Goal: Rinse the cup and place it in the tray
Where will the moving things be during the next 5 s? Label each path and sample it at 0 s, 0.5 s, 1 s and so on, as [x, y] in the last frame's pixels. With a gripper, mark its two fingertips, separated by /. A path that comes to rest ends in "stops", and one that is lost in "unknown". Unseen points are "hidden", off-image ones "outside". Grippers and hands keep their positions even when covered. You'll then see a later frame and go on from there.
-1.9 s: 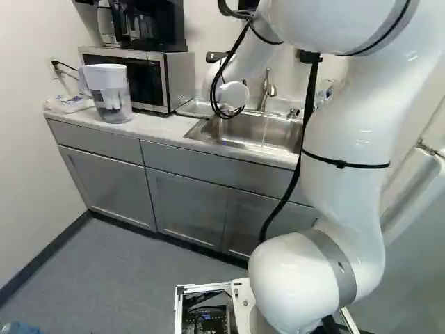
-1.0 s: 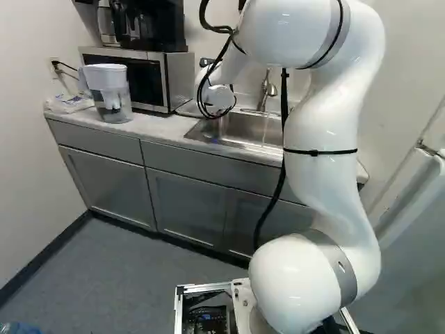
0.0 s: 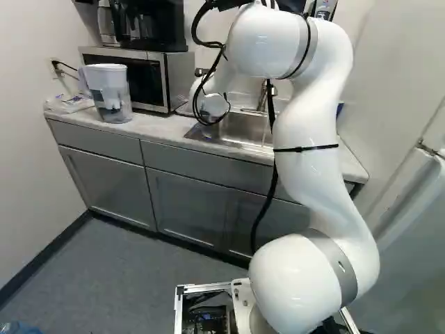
robot gripper: [197, 97]/[212, 99] [197, 97]/[212, 99] [197, 97]/[212, 99] [194, 97]/[216, 99] [192, 95]/[218, 97] [192, 89]/[218, 92] [191, 83]/[218, 86] [191, 77]/[218, 80] [192, 71]/[219, 73] [195, 68]/[222, 71] [200, 67]/[227, 70]

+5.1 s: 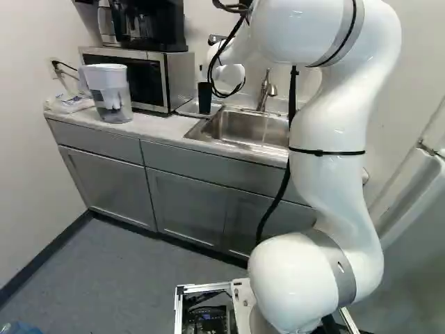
robot gripper: [202, 67]/[229, 70] [211, 61]/[238, 64] [220, 55]/[247, 57] [232, 53]/[259, 56] [244, 55]/[270, 58] [245, 57]/[272, 60] [242, 59]/[269, 64] [241, 63]/[268, 70] stops

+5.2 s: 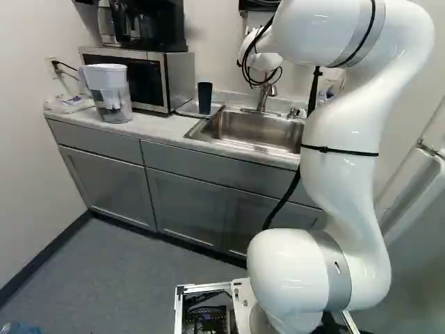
robot gripper: [241, 65]/[268, 71] [239, 59]/[267, 66] [238, 53]/[267, 59] [239, 56]/[268, 62] [241, 61]/[271, 67] [246, 66]/[277, 73] [251, 72]/[283, 79] [253, 79]/[286, 86] [255, 88]/[288, 95] [257, 96]/[290, 103] [258, 101]/[291, 108]

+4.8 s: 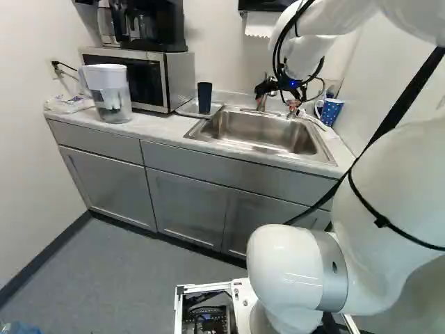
dark plastic cup: [204, 98] [204, 98] [204, 98] [206, 98] [208, 98] [215, 98] [225, 97] [233, 96] [241, 94] [245, 93] [248, 92]
metal faucet handle: [266, 77] [266, 77] [266, 77] [268, 77] [270, 77] [277, 77] hidden hidden hidden hidden hidden

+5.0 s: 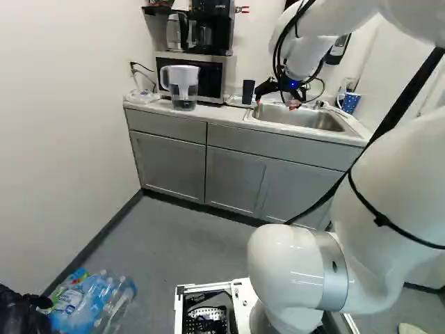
robot gripper: [258, 102]/[291, 109] [258, 102]/[291, 109] [257, 103]/[291, 109] [254, 108]/[288, 113] [249, 114]/[285, 120] [244, 122]/[280, 127] [238, 132]/[275, 137] [234, 143]/[270, 148] [231, 150]/[268, 154] [229, 154]/[266, 160] [229, 156]/[266, 161]

